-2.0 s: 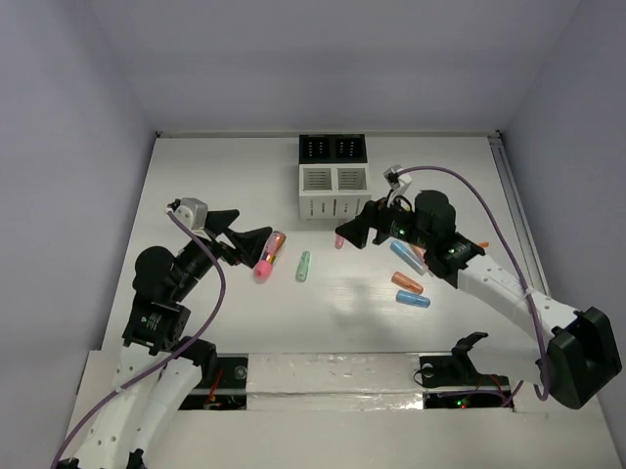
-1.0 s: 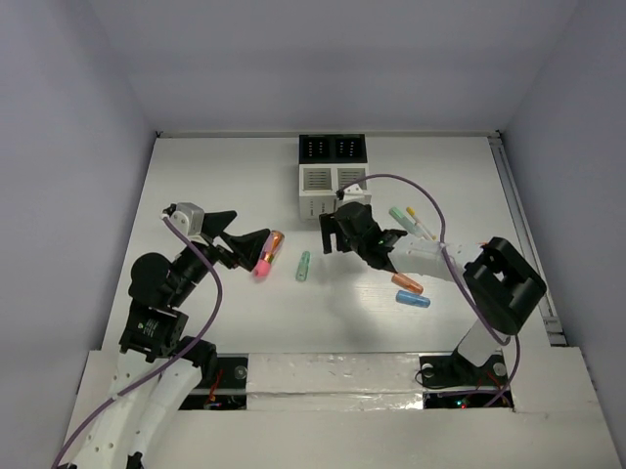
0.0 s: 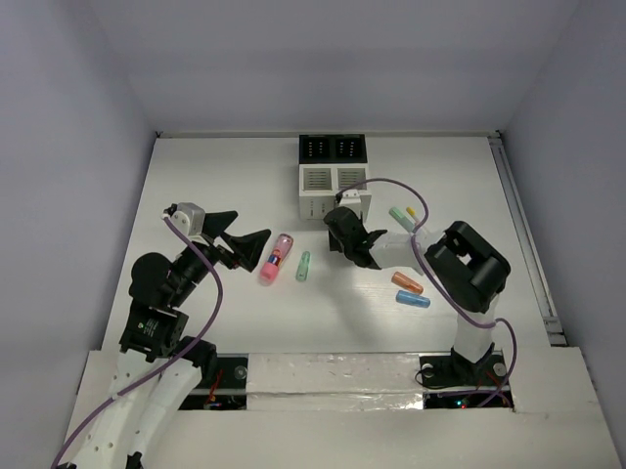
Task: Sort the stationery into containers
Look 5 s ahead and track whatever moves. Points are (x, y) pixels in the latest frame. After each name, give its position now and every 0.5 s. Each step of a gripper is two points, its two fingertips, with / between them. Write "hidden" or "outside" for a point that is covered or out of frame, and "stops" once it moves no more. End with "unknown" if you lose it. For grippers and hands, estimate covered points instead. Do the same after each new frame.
small pink correction tape: hidden hidden (335, 162) (319, 145) (311, 137) hidden (309, 151) stops
right gripper: (332, 250)/(343, 249) (340, 247)/(349, 248) (334, 186)/(343, 185) (318, 157)/(327, 154) (310, 148)/(319, 145) (309, 158)/(329, 156) (319, 173)/(335, 182) (300, 263)/(318, 260) (299, 272)/(314, 270) stops

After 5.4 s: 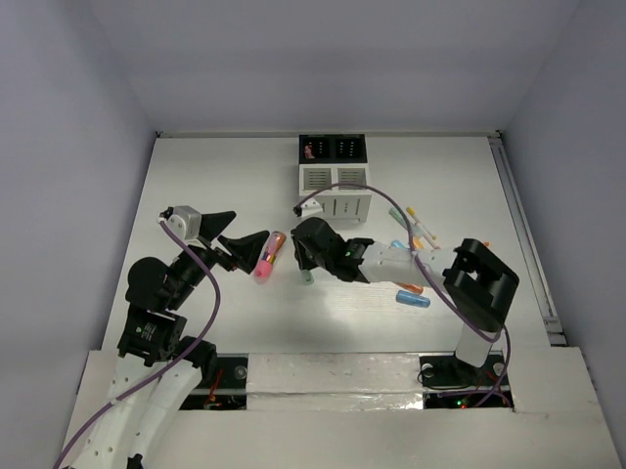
small green correction tape: (305, 269) (311, 198) (314, 156) (321, 136) (322, 152) stops
small blue correction tape: (413, 299) (413, 299) (413, 299) (413, 299) (413, 299) (413, 299) (413, 299) (413, 299) (413, 299) (412, 301) (401, 314)
left gripper: (236, 212)/(269, 232) (235, 213)/(269, 232) (235, 213)/(269, 232) (236, 212)/(269, 232) (237, 212)/(270, 232) (236, 214)/(269, 235) (233, 220)/(266, 245) (233, 224)/(264, 252) stops
right gripper: (299, 268)/(311, 267) (306, 188)/(318, 193) (310, 147)/(320, 149) (317, 129)/(327, 131) (313, 145)/(332, 148) (353, 175)/(370, 180) (388, 247)/(410, 248) (388, 273)/(418, 270) (391, 281)/(416, 273) (395, 283)/(410, 276) (393, 266)/(406, 261)

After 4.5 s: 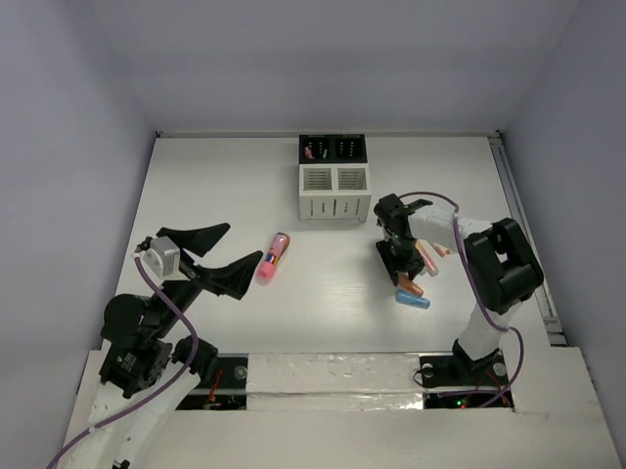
small orange correction tape: (409, 284) (403, 273) (348, 204) (311, 156) (308, 145) hidden hidden hidden hidden hidden hidden
small blue correction tape: (413, 300) (402, 313) (400, 316) (400, 316) (400, 316) (400, 316) (400, 316) (400, 316) hidden hidden hidden
left gripper: (230, 224)/(262, 252) (231, 223)/(264, 250) (234, 220)/(267, 242) (239, 217)/(272, 235) (246, 218)/(278, 235) (251, 219)/(283, 237) (267, 224)/(295, 239) (352, 254)/(362, 281) (374, 270)/(419, 294) (383, 277)/(424, 295) (393, 278)/(417, 291)
right gripper: (395, 284)/(411, 278) (394, 267)/(406, 262) (342, 197)/(353, 199) (307, 150)/(317, 154) (305, 136)/(314, 141) (302, 144)/(324, 145) (333, 143)/(359, 147) (398, 180)/(420, 186) (417, 211)/(440, 215) (419, 232)/(442, 233) (423, 239)/(445, 240)

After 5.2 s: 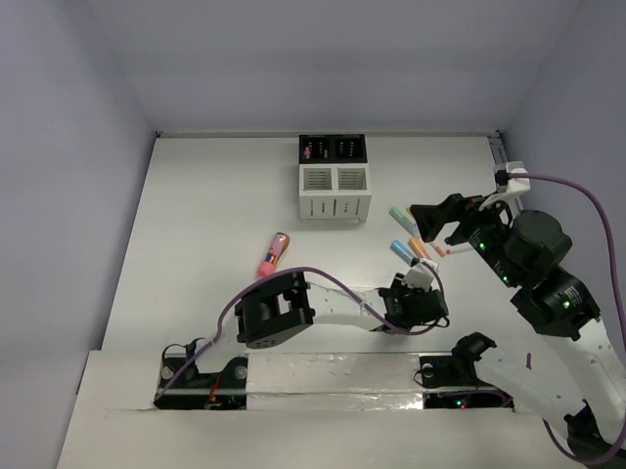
left gripper: (397, 278)/(414, 288) (393, 273)/(410, 283) (322, 162)/(337, 166) (310, 136)/(328, 139) (298, 109)/(318, 111) (298, 112)/(321, 114) (288, 106)/(335, 105) (273, 81)/(330, 77) (258, 96)/(287, 105) (207, 163)/(244, 162) (164, 189)/(207, 183)
right gripper: (424, 241)/(447, 242) (423, 243)/(445, 244) (439, 246)/(462, 251) (426, 252)/(448, 255) (413, 257)/(434, 259) (407, 257)/(427, 259) (401, 255)/(422, 256) (392, 253)/(412, 253) (357, 260)/(376, 257) (302, 282)/(324, 286) (262, 268)/(294, 277)

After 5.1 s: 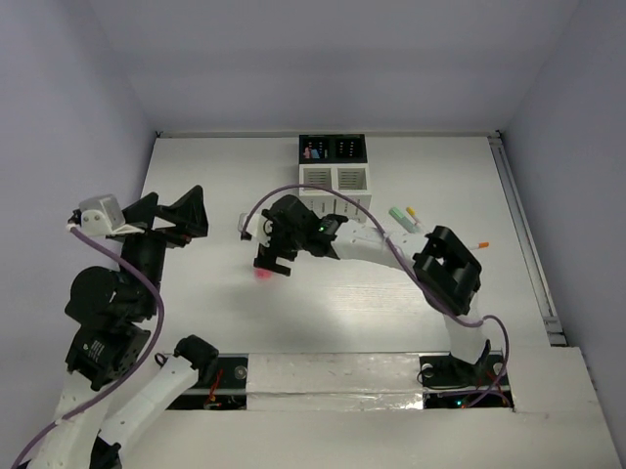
pink-capped tube of pens: (272, 255) hidden (269, 258) (270, 240) (306, 184) (358, 128) (360, 129) (352, 137) (348, 145) stops
left gripper: (155, 192)/(200, 186) (148, 199)/(191, 192) (153, 200)/(196, 194) (156, 209)/(199, 201) (167, 215)/(209, 207) (183, 213)/(225, 207) (186, 212)/(228, 208) (187, 211)/(229, 208) (189, 211)/(232, 208) (217, 211)/(255, 214) (288, 223)/(321, 241)
right gripper: (255, 264)/(290, 274) (285, 259)/(286, 276) (277, 254)/(277, 271) (271, 233)/(269, 253) (299, 174)/(301, 197) (354, 119)/(365, 142) (356, 119)/(367, 140) (348, 124)/(361, 145) (349, 122)/(360, 147) (370, 129)/(378, 159) (414, 163)/(415, 197)

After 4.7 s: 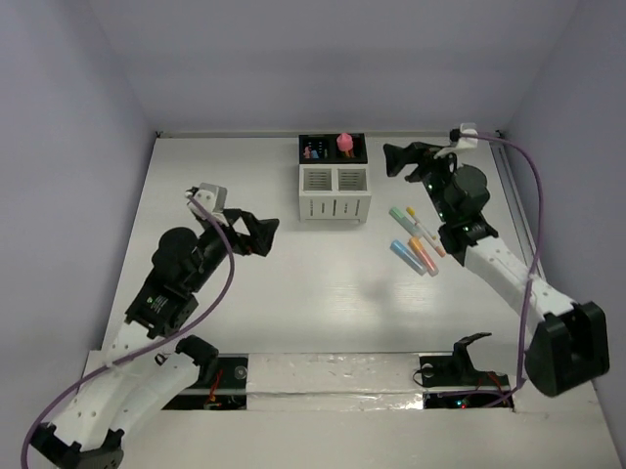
blue highlighter: (408, 257) (408, 257) (408, 257) (408, 257) (408, 257) (408, 257) (405, 261) (399, 261) (375, 230) (329, 177) (320, 183)
left gripper: (245, 212)/(279, 220) (326, 232)/(356, 258) (393, 238)/(401, 266) (347, 228)/(372, 248) (288, 230)/(317, 237) (241, 233)/(274, 230) (234, 233)/(269, 228) (228, 233)/(264, 227) (222, 227)/(256, 220) (217, 224)/(249, 217) (217, 223)/(249, 216)
right gripper: (384, 146)/(389, 176) (436, 177)/(435, 213) (438, 200)/(441, 233) (404, 243)/(423, 248) (395, 246)/(415, 247) (388, 246)/(407, 244) (390, 248)/(405, 245) (388, 246)/(401, 244) (365, 213)/(379, 219) (325, 159)/(339, 170) (321, 163)/(337, 172)

